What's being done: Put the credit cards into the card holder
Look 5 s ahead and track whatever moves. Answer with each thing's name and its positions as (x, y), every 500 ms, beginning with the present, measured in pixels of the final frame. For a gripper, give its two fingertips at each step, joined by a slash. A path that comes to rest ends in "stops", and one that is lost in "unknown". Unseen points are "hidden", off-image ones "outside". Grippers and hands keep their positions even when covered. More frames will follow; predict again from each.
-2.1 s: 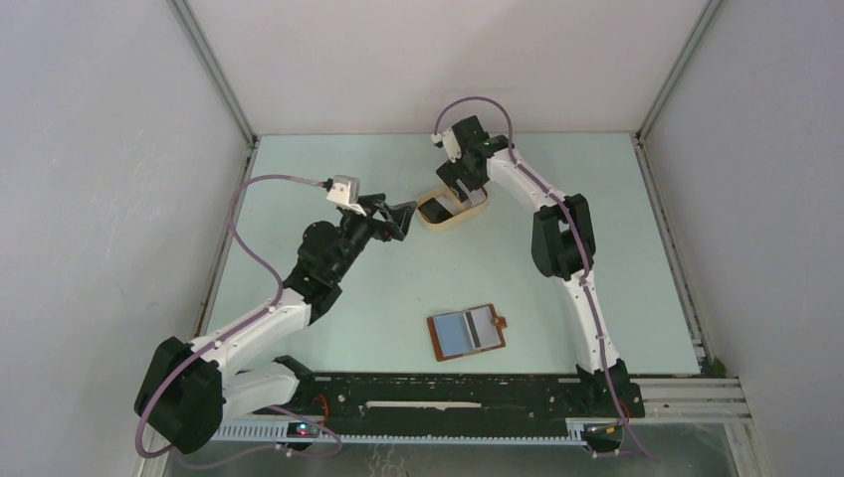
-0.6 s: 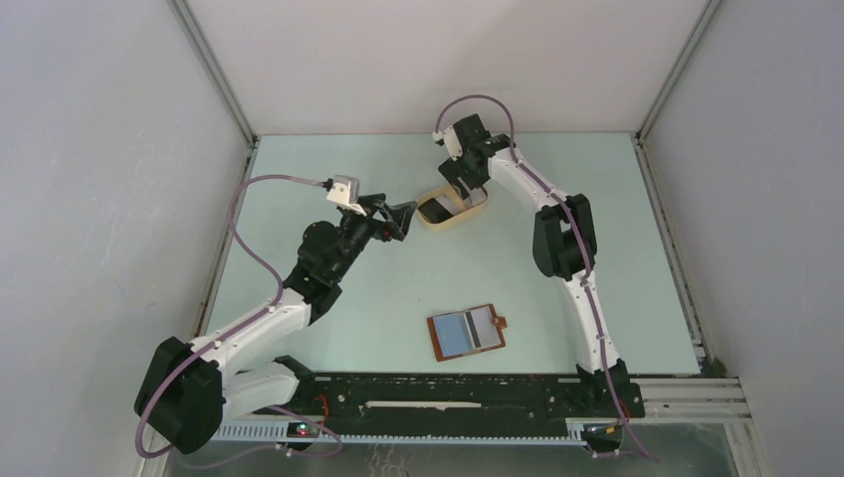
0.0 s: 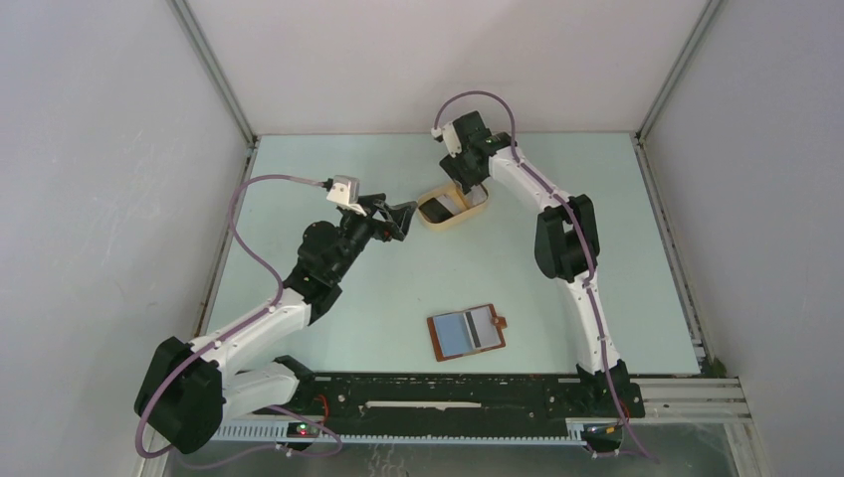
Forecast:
white credit card: (476, 195) (480, 193) (483, 192) (484, 191) (485, 190) (481, 211) (476, 238) (468, 255) (463, 261) (458, 274) (455, 298)
robot's left gripper: (386, 195)/(414, 202) (386, 195)/(414, 202) (386, 195)/(414, 202) (386, 195)/(414, 202) (386, 195)/(414, 202) (391, 198)/(418, 208) (412, 237)/(424, 250) (437, 257)/(444, 267) (445, 256)/(447, 261) (443, 260)/(443, 260) (445, 289)/(445, 289)
robot's right gripper: (468, 187)/(484, 173) (472, 185)/(482, 177) (475, 185)/(479, 181) (475, 183)/(475, 183) (469, 187)/(469, 187) (469, 187)/(469, 187) (477, 242)/(477, 242) (474, 251)/(474, 251) (464, 261)/(464, 261) (465, 270)/(462, 259) (462, 286)/(460, 272)

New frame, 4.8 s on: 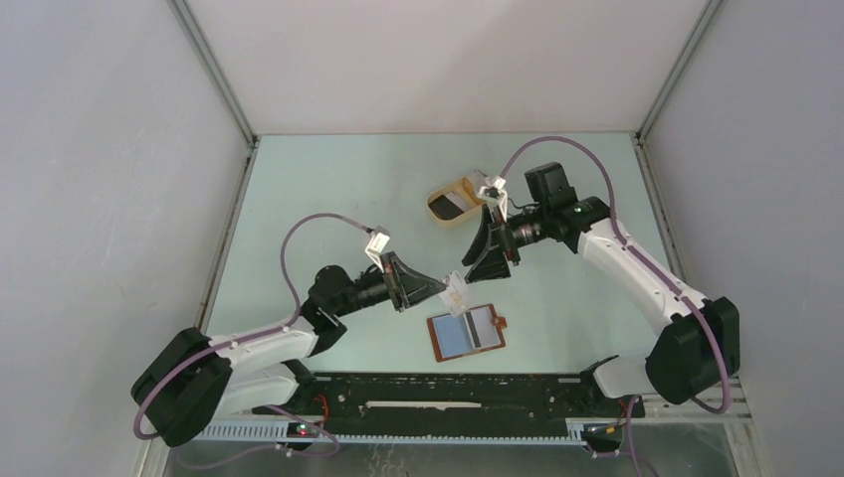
white credit card: (455, 294) (455, 307) (455, 310) (456, 304) (470, 305) (477, 308) (477, 313) (474, 318) (472, 323) (472, 328) (472, 330)
robot's left gripper: (444, 284)/(444, 284) (446, 295)/(446, 295) (446, 297)/(446, 297) (443, 292)/(445, 296) (434, 296)/(437, 299) (449, 323)/(449, 323) (450, 328)/(450, 328) (451, 329)/(451, 329) (450, 329)/(450, 329) (442, 323)/(452, 324) (435, 335)/(445, 334)
robot's right gripper: (465, 278)/(462, 263) (460, 289)/(459, 279) (455, 291)/(455, 291) (459, 287)/(459, 287) (486, 291)/(486, 291) (484, 294)/(484, 294) (482, 298)/(482, 298) (480, 303)/(480, 303) (477, 310)/(477, 310) stops

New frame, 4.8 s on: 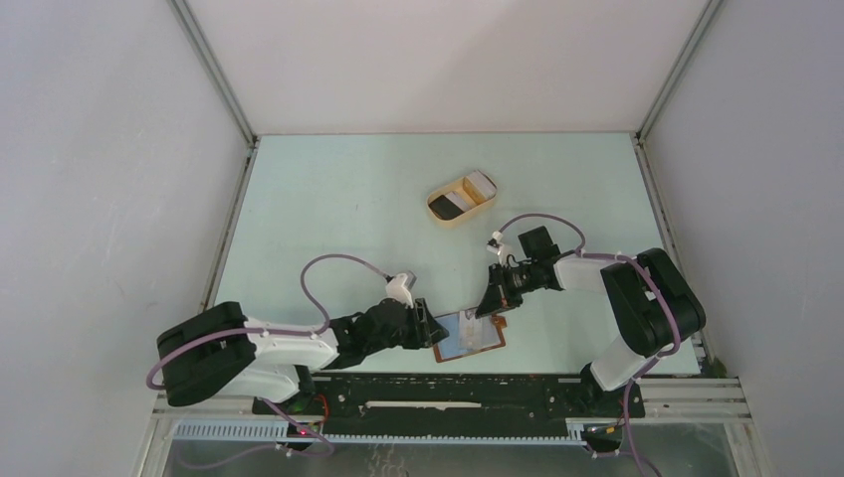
robot's right gripper: (476, 314)/(476, 314) (476, 318)/(476, 318) (480, 317)/(480, 317) (487, 318)/(487, 318) (490, 320)/(490, 320) (491, 323)/(491, 323) (486, 323)/(486, 323) (477, 320)/(477, 320) (474, 318)/(474, 318) (466, 319)/(466, 319) (463, 313)/(471, 314)

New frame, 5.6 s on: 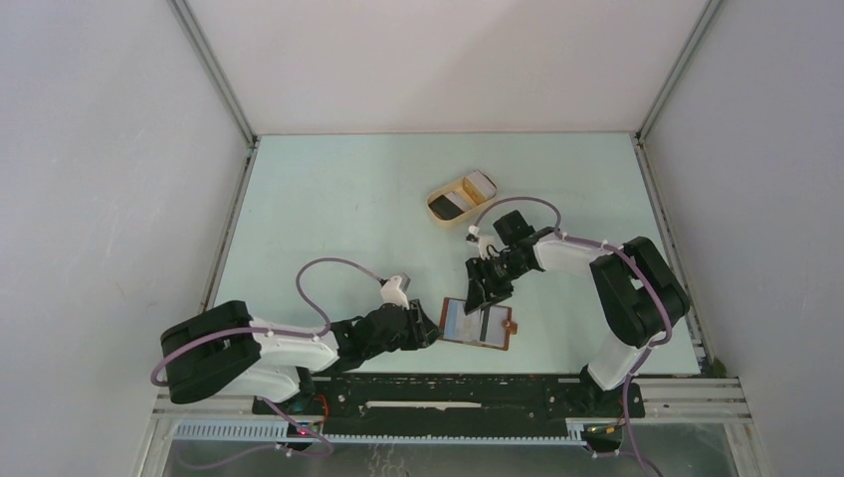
robot's left gripper: (431, 331)/(441, 331) (432, 329)/(442, 329) (432, 329)/(442, 328) (430, 325)/(439, 325) (433, 324)/(442, 325) (443, 328)/(448, 328) (449, 331)/(453, 332) (451, 332)/(454, 333) (451, 331)/(455, 332) (446, 319)/(453, 321) (431, 298)/(441, 302)
robot's right gripper: (466, 311)/(477, 308) (475, 307)/(486, 304) (484, 298)/(490, 298) (485, 300)/(485, 299) (482, 312)/(487, 311) (478, 310)/(485, 310) (476, 309)/(484, 310) (474, 309)/(481, 310) (474, 311)/(481, 312) (476, 311)/(483, 311) (480, 293)/(483, 289)

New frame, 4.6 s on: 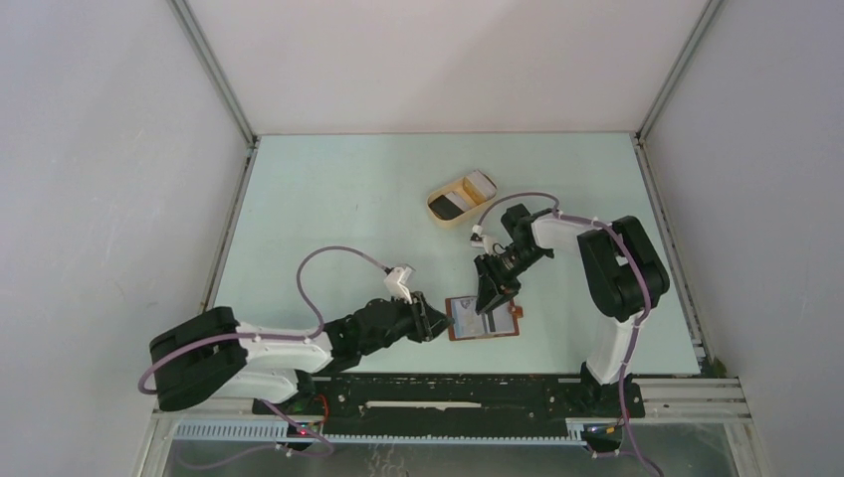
robot's left gripper: (445, 317)/(452, 318) (426, 292)/(439, 298) (420, 288)/(439, 301) (433, 309)/(442, 312) (443, 313)/(449, 314) (449, 313)/(454, 313) (453, 313)/(458, 312) (456, 313)/(461, 313) (460, 314)/(465, 313) (470, 311)/(473, 310) (478, 309)/(482, 308)
robot's right gripper: (477, 311)/(484, 311) (480, 289)/(482, 284) (480, 309)/(478, 301) (484, 309)/(484, 309) (482, 314)/(482, 314) (480, 314)/(480, 314) (480, 314)/(480, 314) (480, 314)/(480, 314) (480, 314)/(480, 314) (481, 311)/(480, 308) (494, 292)/(494, 289)

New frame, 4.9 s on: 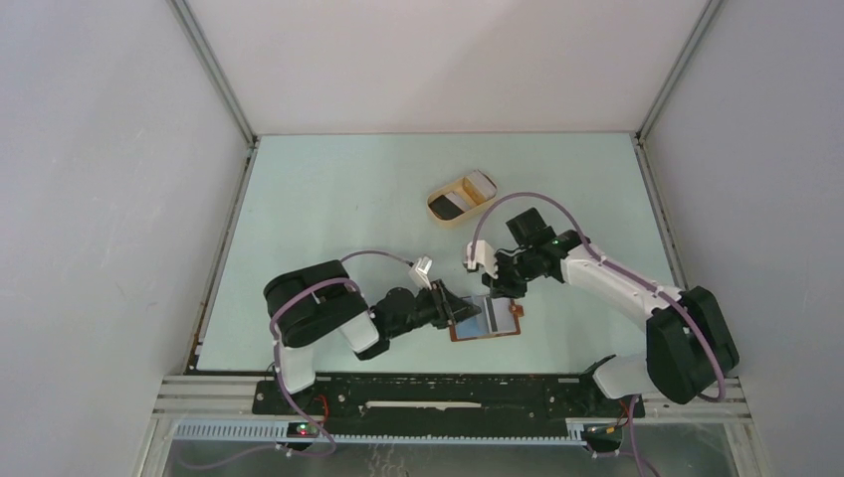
robot's left gripper: (476, 309)/(480, 308) (490, 305)/(496, 304) (471, 273)/(483, 277) (398, 200)/(435, 210) (388, 213)/(422, 221) stops
robot's right gripper: (492, 295)/(492, 292) (500, 285)/(501, 282) (508, 271)/(516, 248) (493, 189)/(513, 160) (467, 169)/(489, 148) (468, 184)/(490, 166) (472, 190)/(493, 172) (475, 189)/(495, 172) stops

